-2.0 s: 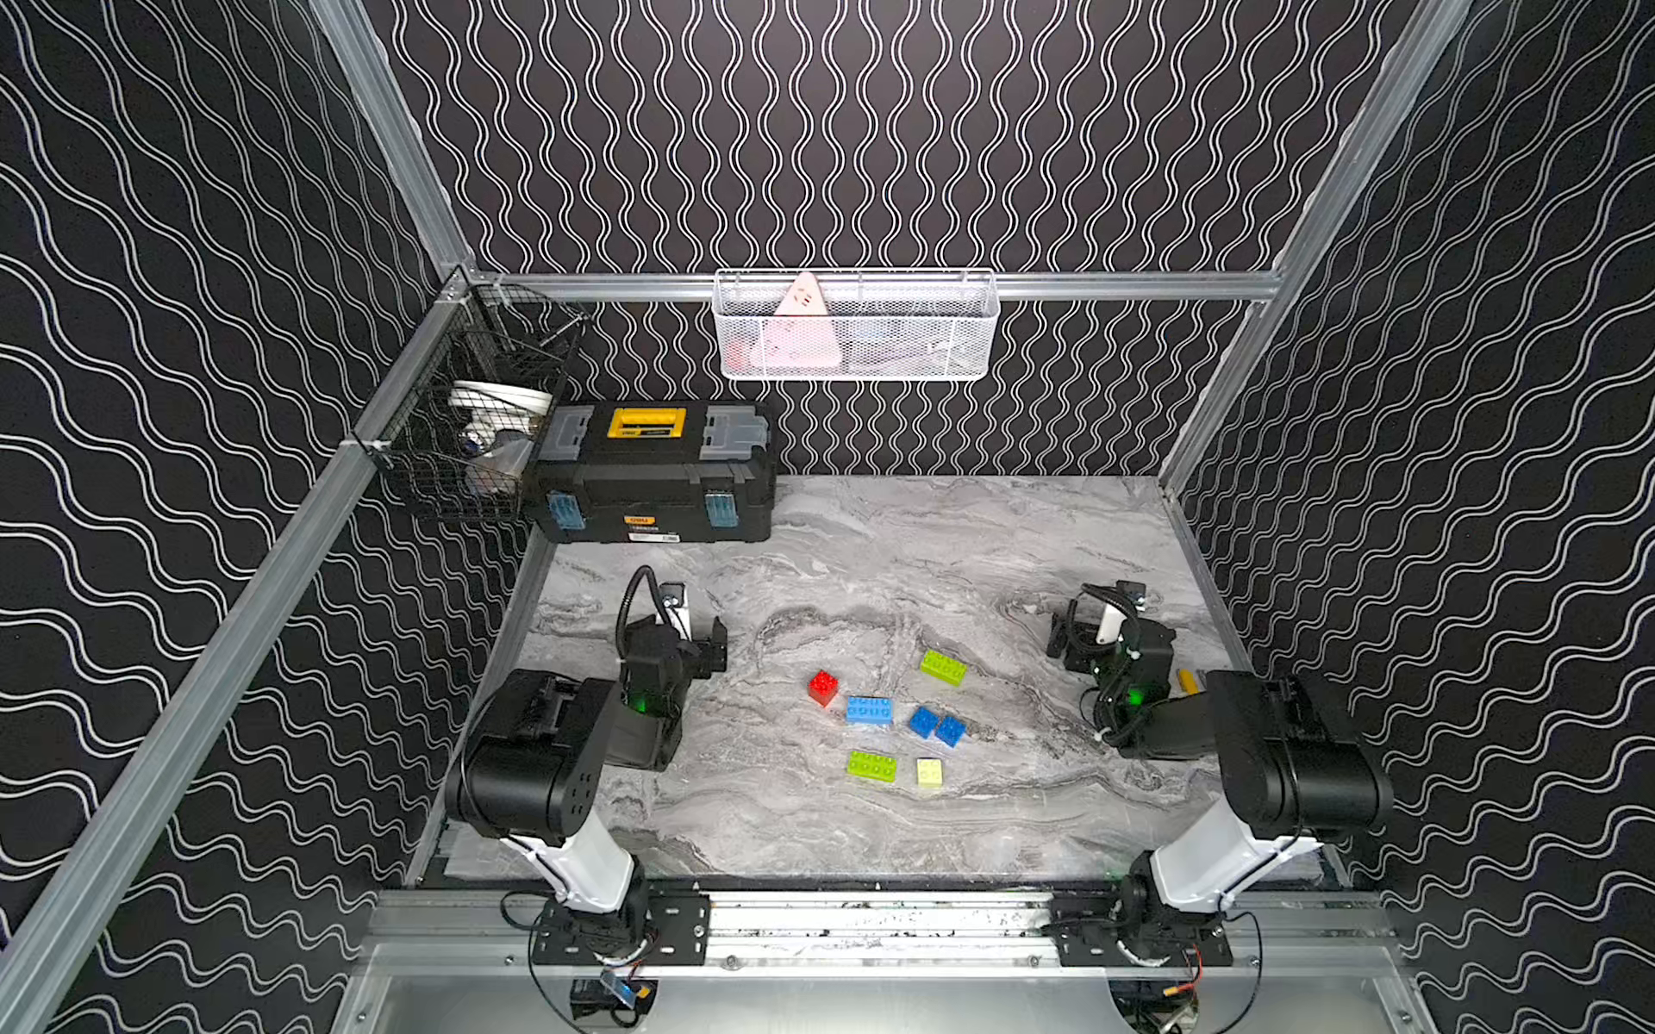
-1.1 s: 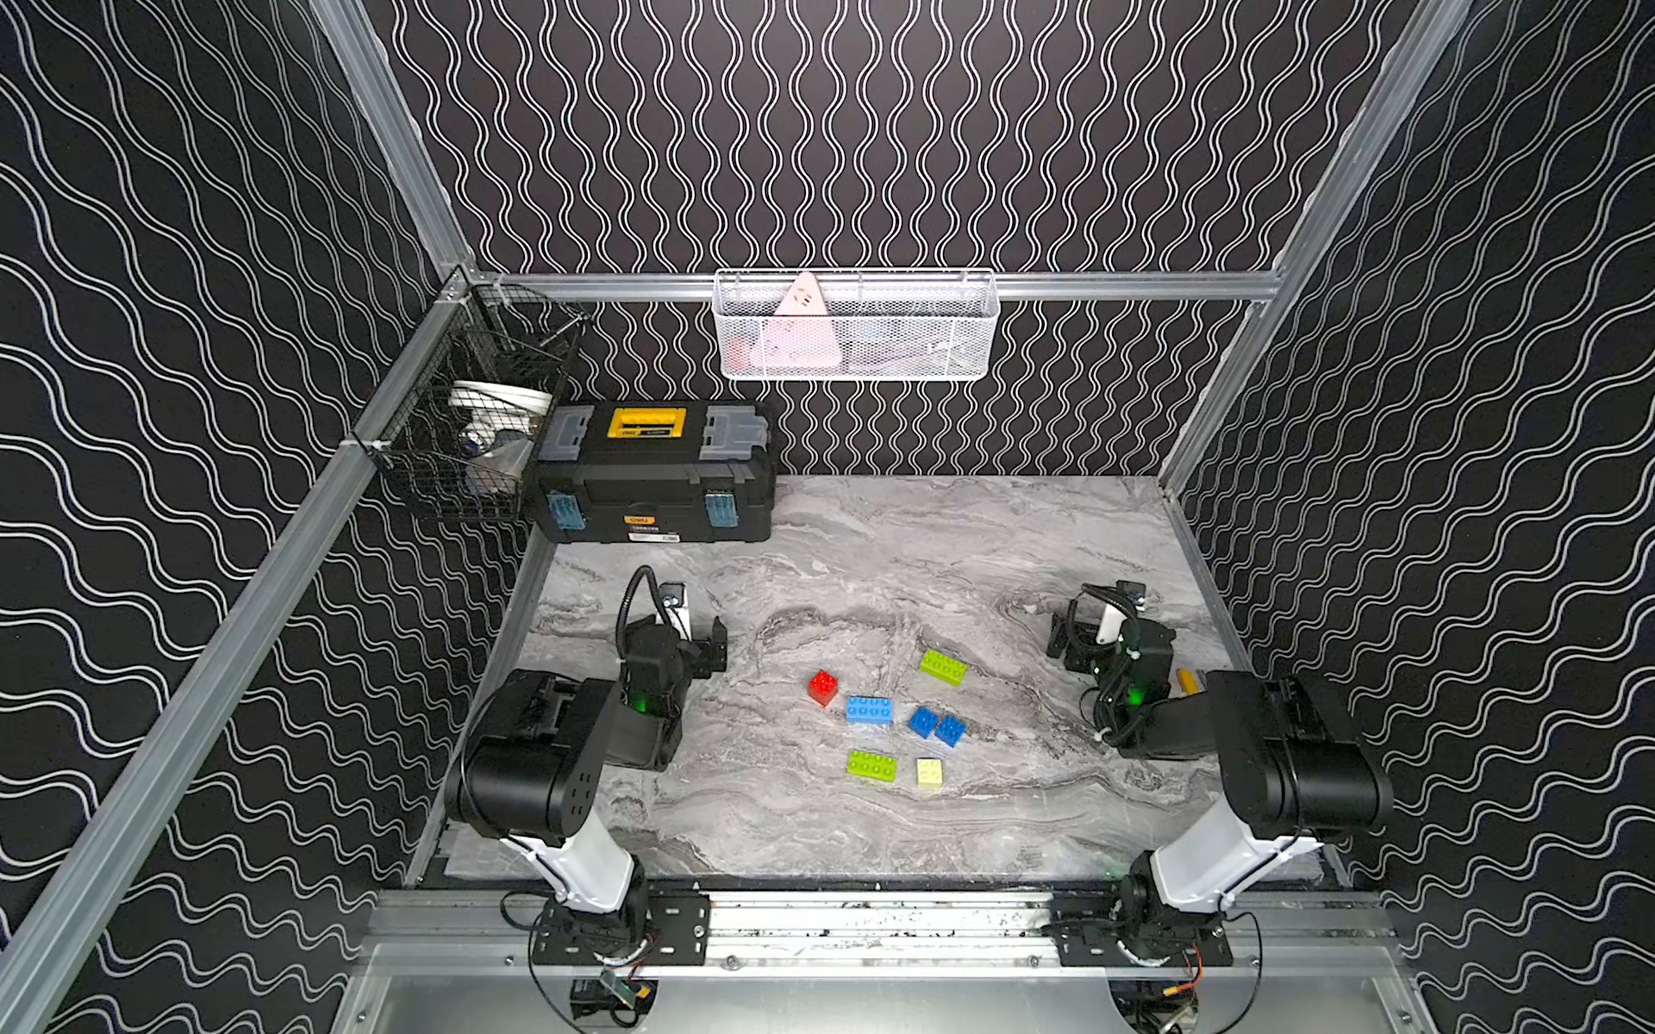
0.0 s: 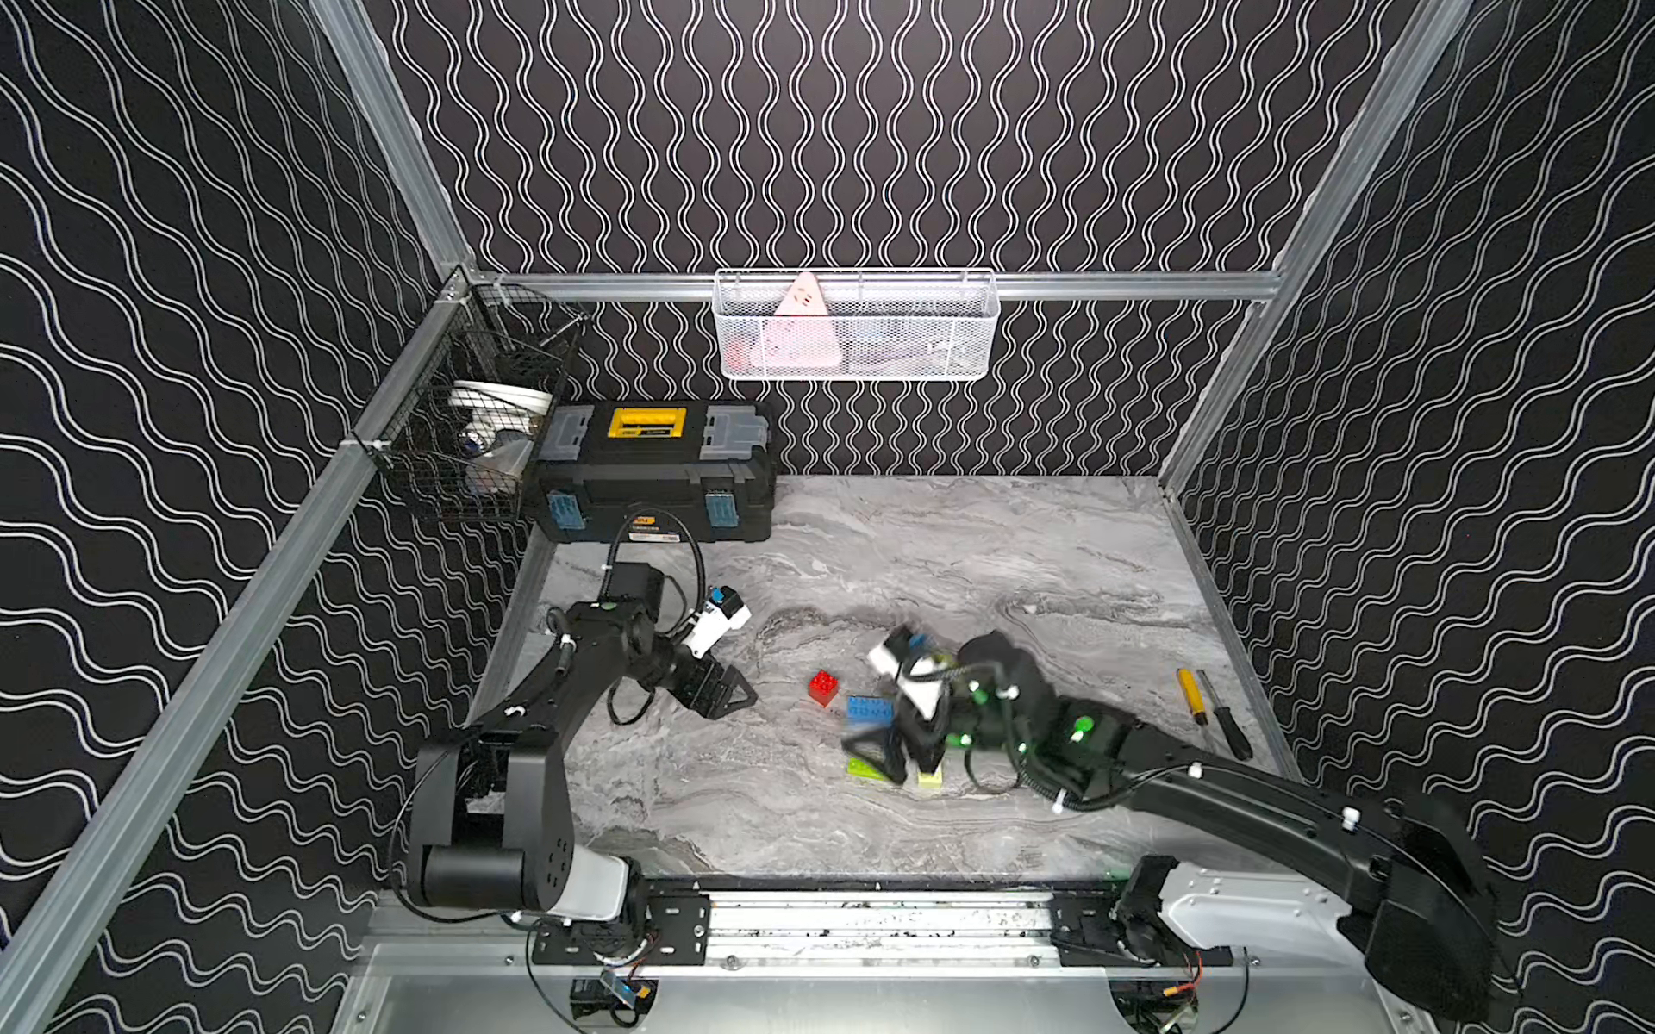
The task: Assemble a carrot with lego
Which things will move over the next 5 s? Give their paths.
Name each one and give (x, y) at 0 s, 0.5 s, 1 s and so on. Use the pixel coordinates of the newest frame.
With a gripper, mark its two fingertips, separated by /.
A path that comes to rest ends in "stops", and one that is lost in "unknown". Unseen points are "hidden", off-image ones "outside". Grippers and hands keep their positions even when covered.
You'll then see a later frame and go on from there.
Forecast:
light blue long brick: (869, 708) (869, 708) (869, 708) (882, 693) (865, 682) (845, 681) (841, 683) stops
robot's left gripper: (721, 674)/(753, 699) (757, 650)/(785, 675) (774, 649)/(795, 675) (792, 661)/(813, 689) (767, 641)/(796, 663) (780, 679)/(805, 667) (817, 692)/(823, 666) (813, 687)/(827, 669) (812, 713)/(827, 693) stops
robot's right gripper: (850, 741)/(885, 690) (868, 735)/(871, 693) (868, 720)/(869, 689) (879, 709)/(880, 689) (856, 702)/(859, 682) (841, 681)/(843, 662) (842, 695)/(842, 676) (836, 697)/(836, 678) (840, 700)/(839, 681) stops

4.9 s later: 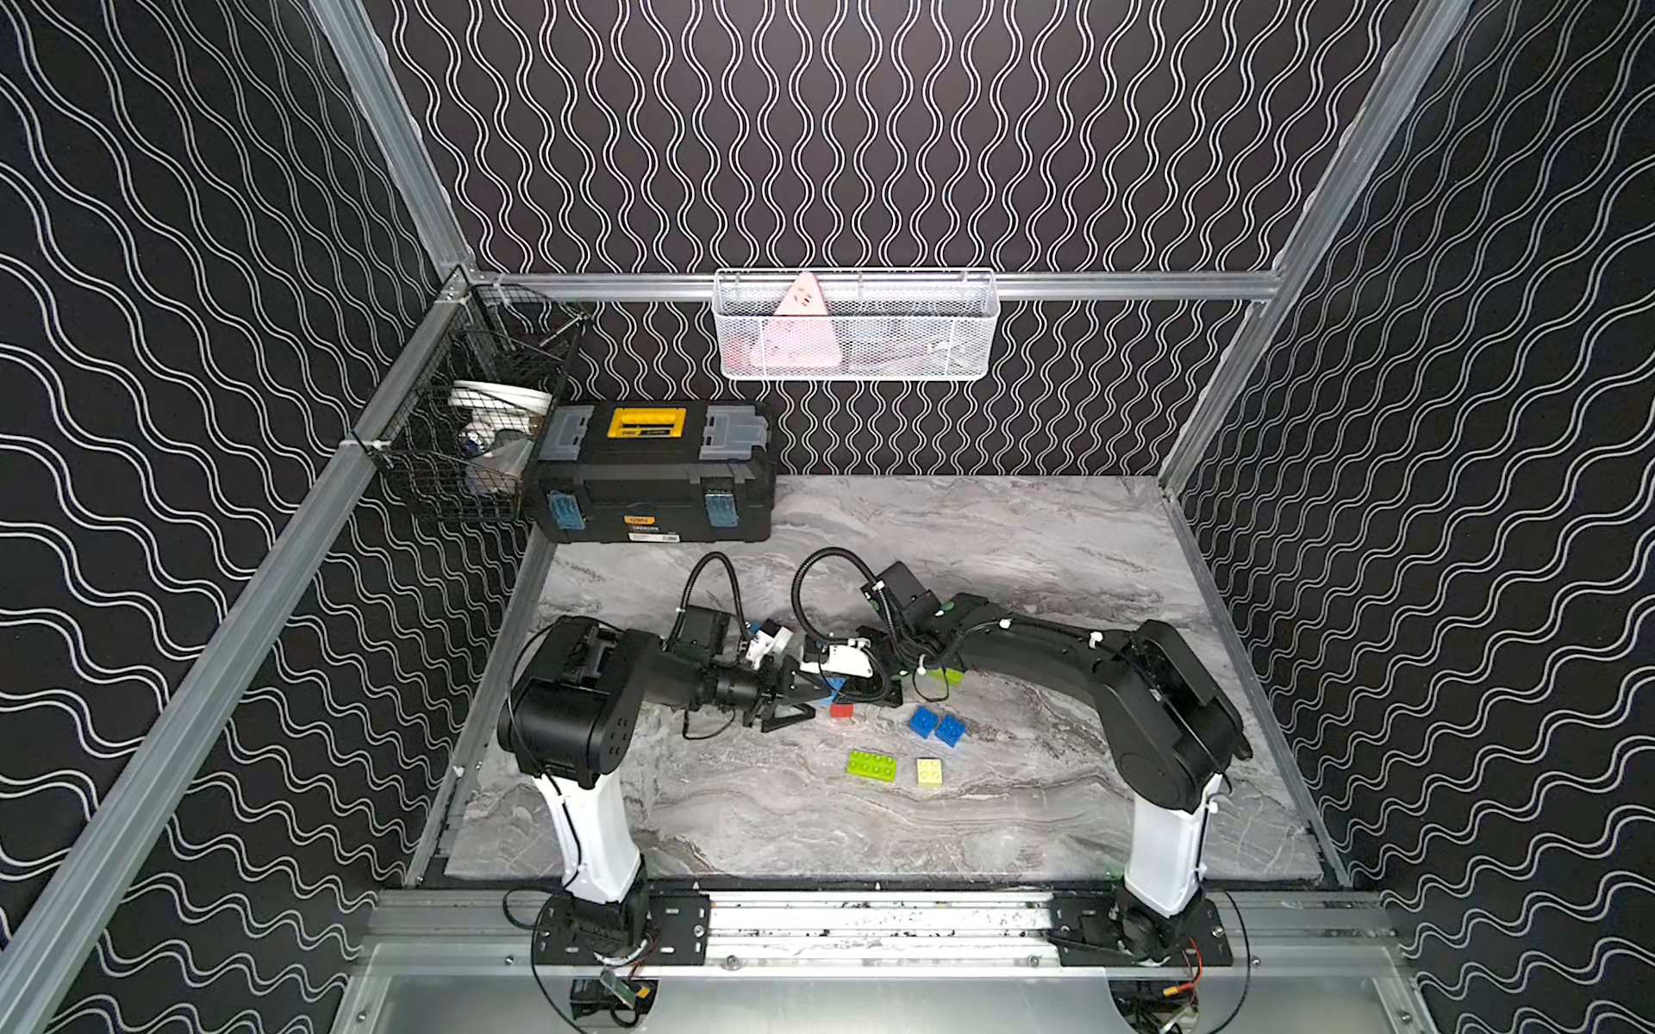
red square brick: (840, 703) (843, 706) (874, 680) (875, 676) (876, 671) (877, 667) (877, 670) (877, 672) (874, 672) (853, 652) (832, 632)
light blue long brick: (835, 690) (830, 698) (866, 664) (871, 659) (875, 654) (879, 649) (900, 654) (892, 659) (887, 659) (927, 669) (967, 678)
robot's left gripper: (815, 714)/(831, 693) (818, 709)/(835, 691) (755, 598)/(776, 590) (843, 632)/(853, 683) (885, 636)/(887, 691) (886, 656)/(886, 675) (883, 659)/(884, 682) (885, 660)/(885, 680) (885, 663)/(884, 683) (883, 676)/(880, 697) (831, 618)/(837, 639)
robot's right gripper: (839, 709)/(837, 689) (836, 712)/(834, 692) (867, 673)/(870, 653) (906, 621)/(912, 603) (878, 647)/(881, 626) (881, 660)/(882, 638) (903, 669)/(904, 645) (895, 672)/(896, 649) (889, 676)/(889, 653) (886, 691)/(881, 668) (936, 680)/(943, 661)

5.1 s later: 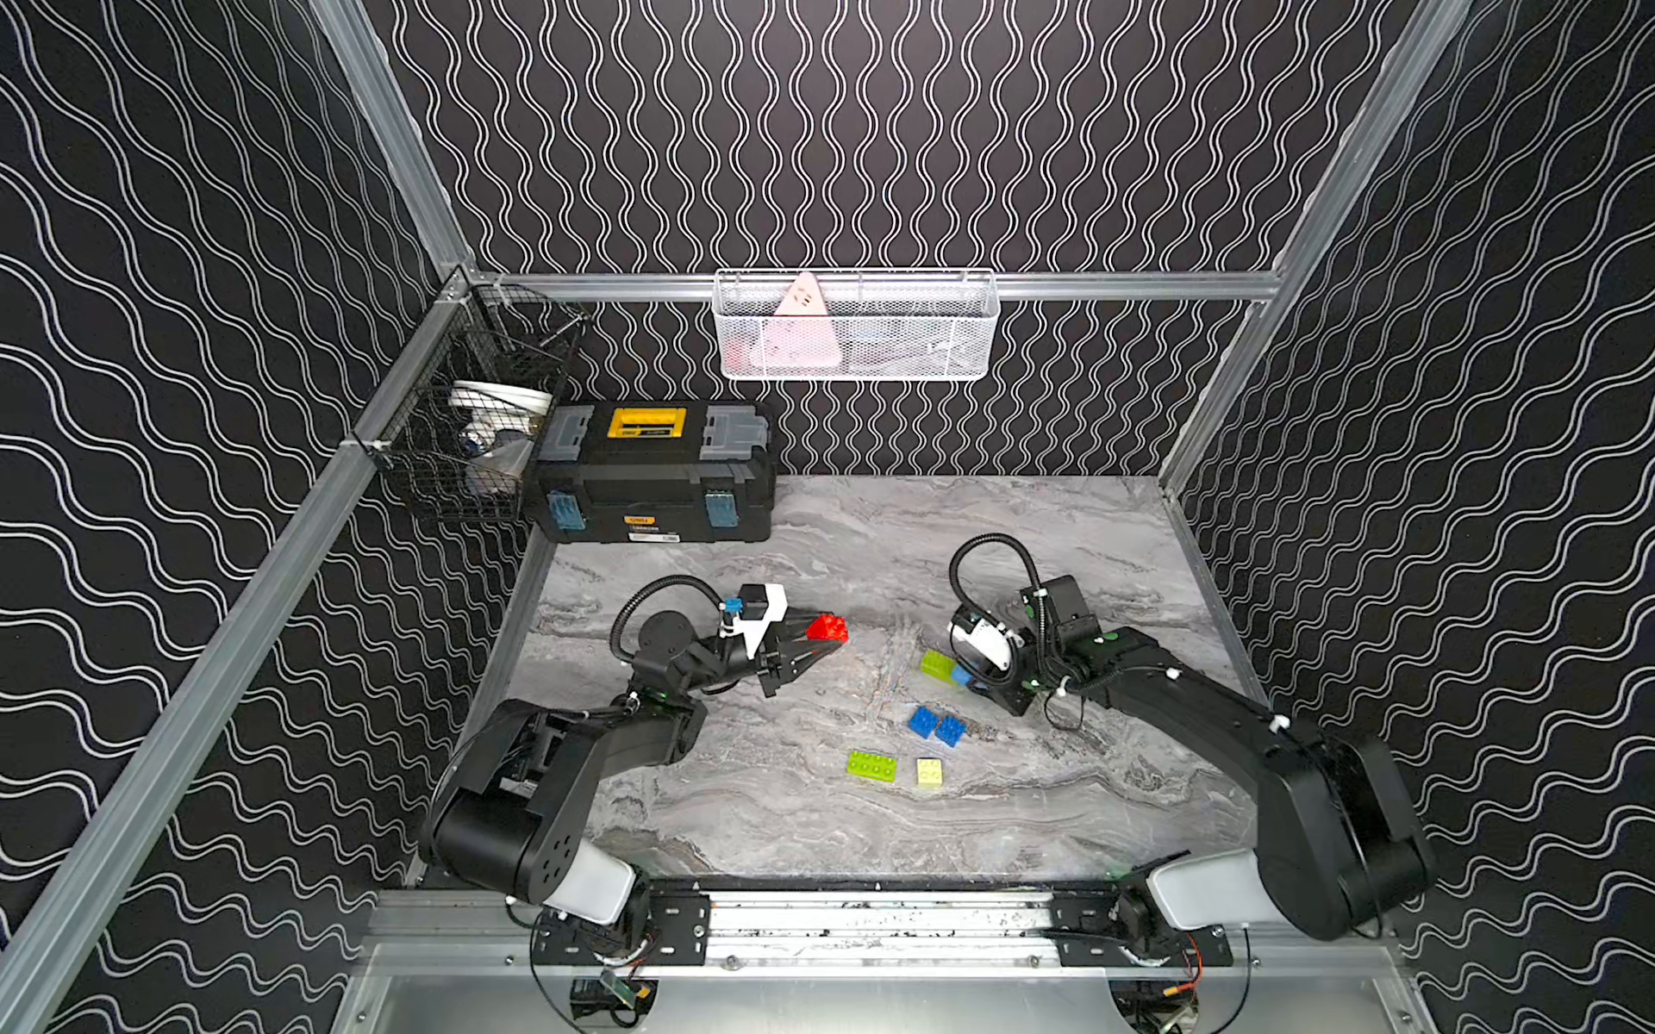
red square brick: (827, 628) (850, 646) (872, 664) (895, 682) (893, 682) (899, 679) (890, 682) stops
robot's left gripper: (833, 620)/(839, 641) (889, 668)/(897, 685) (897, 678)/(904, 698) (900, 677)/(907, 698) (900, 677)/(906, 699) (841, 604)/(874, 667) (631, 605)/(699, 624) (641, 631)/(707, 646) (672, 646)/(731, 662) (684, 650)/(740, 665) (688, 655)/(744, 668)
robot's right gripper: (969, 686)/(980, 670) (983, 692)/(995, 678) (963, 617)/(993, 615) (881, 685)/(914, 691) (893, 687)/(906, 691) (911, 665)/(930, 667) (874, 689)/(894, 686) (848, 681)/(907, 668) (920, 613)/(972, 587) (893, 781)/(899, 731) (866, 776)/(868, 737)

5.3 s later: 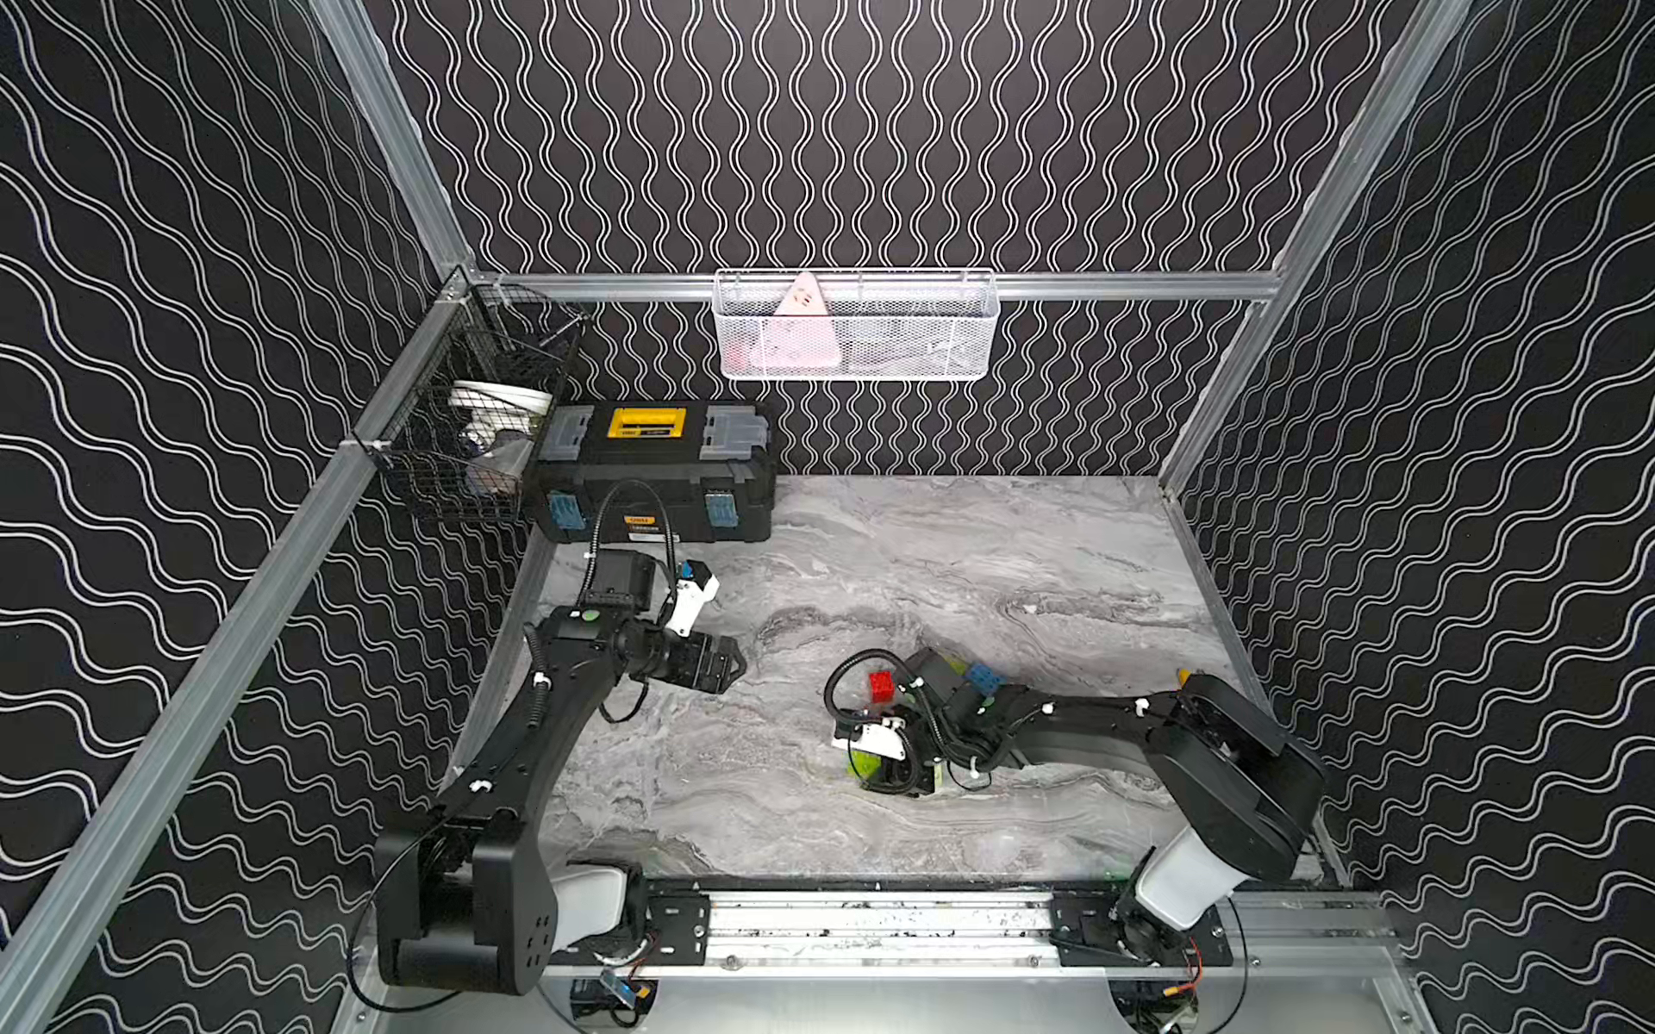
lime green long brick: (872, 765) (872, 765) (872, 765) (874, 741) (878, 700) (883, 668) (887, 672) (883, 676) (880, 679) (879, 680) (875, 708)
robot's left gripper: (689, 655)/(744, 668) (689, 656)/(744, 670) (689, 658)/(745, 672) (698, 664)/(752, 672) (779, 665)/(829, 649) (815, 679)/(845, 656) (835, 700)/(864, 677) (838, 704)/(865, 682) (844, 704)/(869, 683) (844, 702)/(871, 681) (843, 686)/(875, 663)
robot's right gripper: (865, 787)/(866, 750) (865, 782)/(866, 747) (869, 780)/(870, 752) (866, 755)/(866, 733) (891, 679)/(891, 659) (881, 678)/(879, 660) stops

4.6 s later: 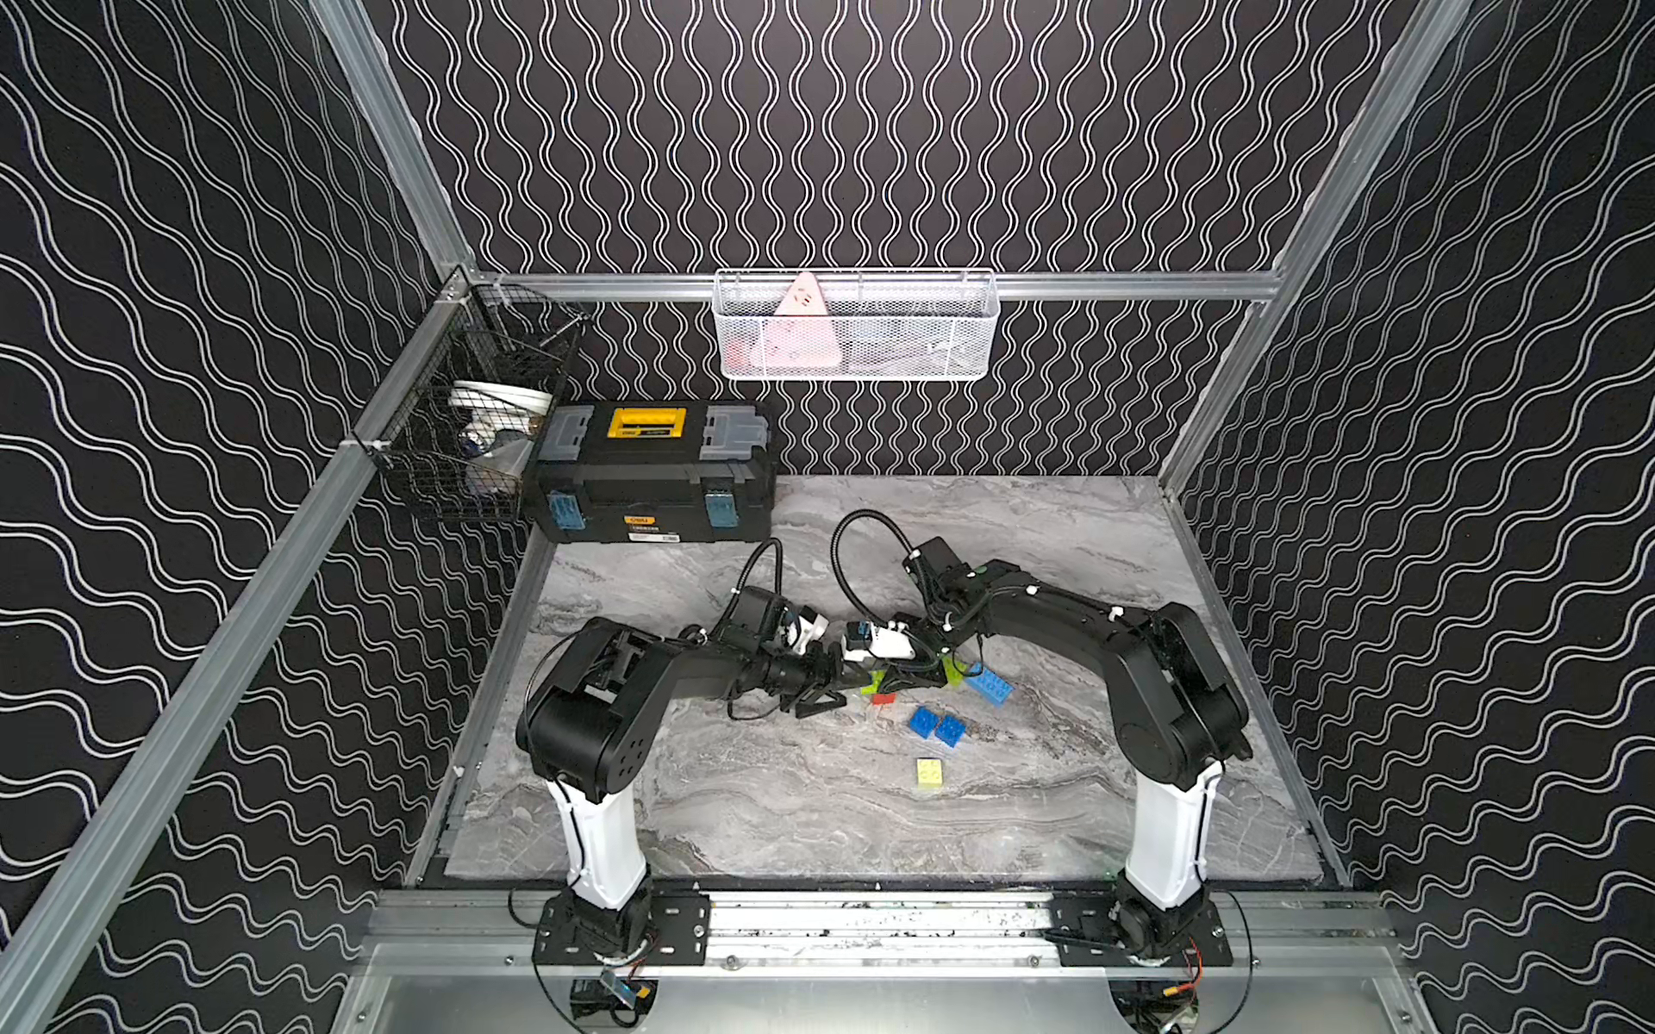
lime green long brick: (879, 680) (874, 716) (869, 751) (866, 772) stops
lime green long brick: (944, 667) (944, 667) (944, 667) (944, 667) (944, 667) (944, 667) (944, 667) (934, 670) (918, 674) (901, 678) (894, 681)
robot's left gripper: (845, 701)/(871, 680) (839, 659)/(871, 639) (754, 647)/(793, 628) (752, 664)/(794, 644) (791, 679)/(833, 666) (800, 687)/(842, 677) (809, 699)/(851, 690) (813, 705)/(855, 696) (832, 701)/(869, 682) (849, 705)/(883, 685) (853, 704)/(882, 686)
robot's right gripper: (881, 691)/(878, 673) (880, 672)/(878, 653) (874, 784)/(872, 762) (866, 776)/(867, 706) (946, 642)/(973, 600) (942, 685)/(953, 650) (940, 681)/(948, 654) (938, 670)/(942, 654) (906, 676)/(905, 657) (892, 688)/(889, 669) (892, 694)/(888, 675)

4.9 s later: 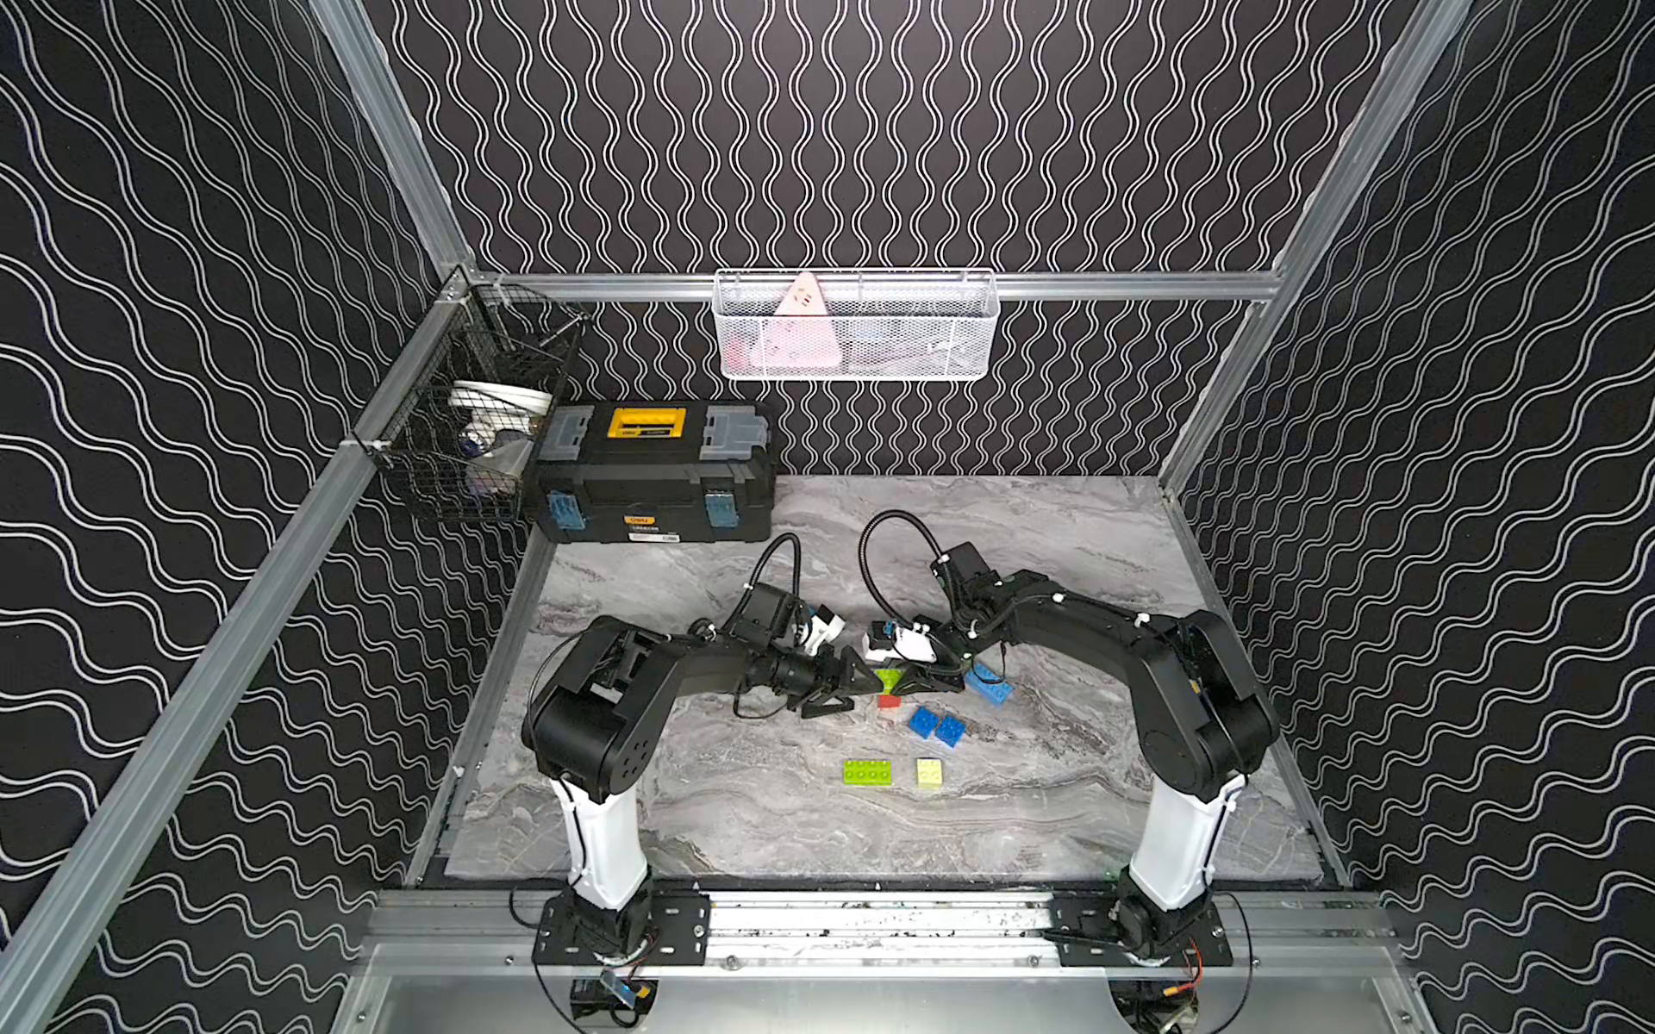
light blue long brick: (988, 682) (988, 682) (988, 682) (988, 682) (988, 682) (990, 681) (963, 671) (913, 664) (892, 680) stops
robot's left gripper: (853, 705)/(881, 687) (858, 700)/(882, 686) (853, 698)/(879, 686) (856, 679)/(885, 669) (848, 683)/(879, 677) (848, 685)/(879, 679) (848, 687)/(879, 681) (821, 682)/(852, 663) (837, 690)/(869, 670) stops
robot's right gripper: (893, 693)/(890, 674) (889, 698)/(885, 679) (898, 703)/(892, 667) (970, 654)/(982, 612) (981, 694)/(1001, 664) (979, 687)/(992, 666) (977, 675)/(985, 660) (897, 675)/(899, 656) (890, 691)/(890, 672) stops

